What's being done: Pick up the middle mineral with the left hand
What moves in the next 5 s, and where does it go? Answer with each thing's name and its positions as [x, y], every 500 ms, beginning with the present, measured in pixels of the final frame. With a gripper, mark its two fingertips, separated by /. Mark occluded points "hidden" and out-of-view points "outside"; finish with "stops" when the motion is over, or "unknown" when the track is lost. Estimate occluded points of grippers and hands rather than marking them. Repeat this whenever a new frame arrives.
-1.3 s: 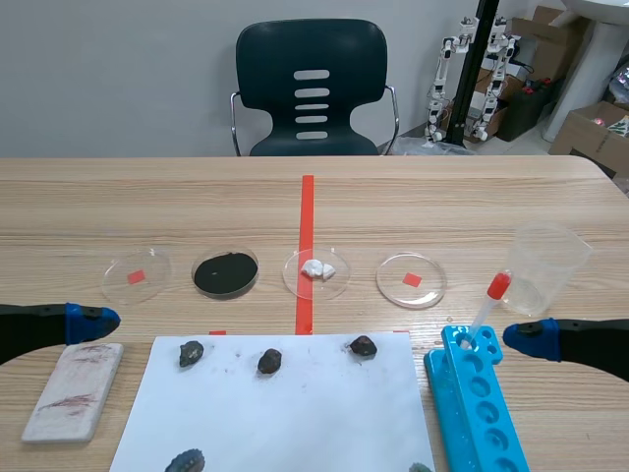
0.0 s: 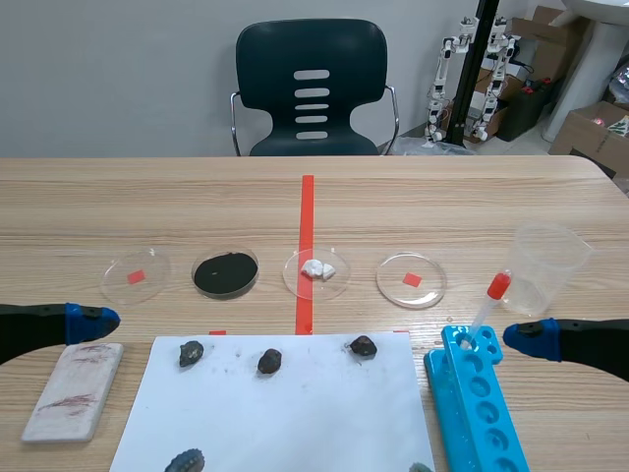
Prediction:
robot's left gripper: [106, 325]/[181, 442] [98, 316]/[177, 426] [165, 292]/[238, 334] [212, 276]/[291, 275] [222, 325]/[297, 321] [216, 319]/[294, 329] [231, 327]/[310, 338] [224, 345]/[300, 357] [242, 353]/[277, 358] [252, 356]/[266, 359] [258, 331]/[272, 333]

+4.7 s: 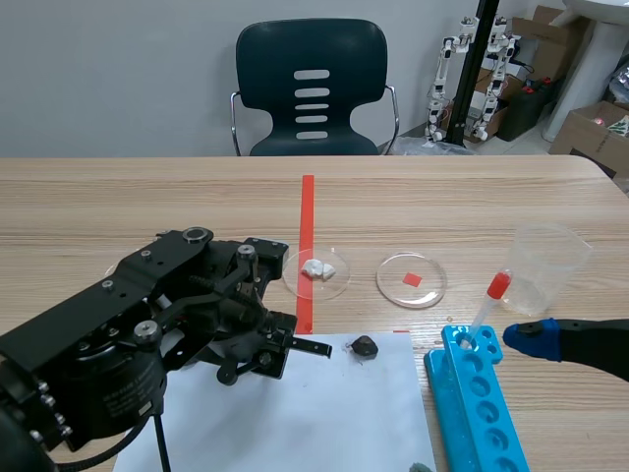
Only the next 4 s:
dark brown mineral rock: hidden hidden hidden [139, 324] [147, 338] stops
robot's left gripper: [254, 352]/[267, 355] [248, 315]/[262, 317] [151, 284]/[168, 288] [122, 302]/[142, 313] [139, 331]/[157, 343] stops

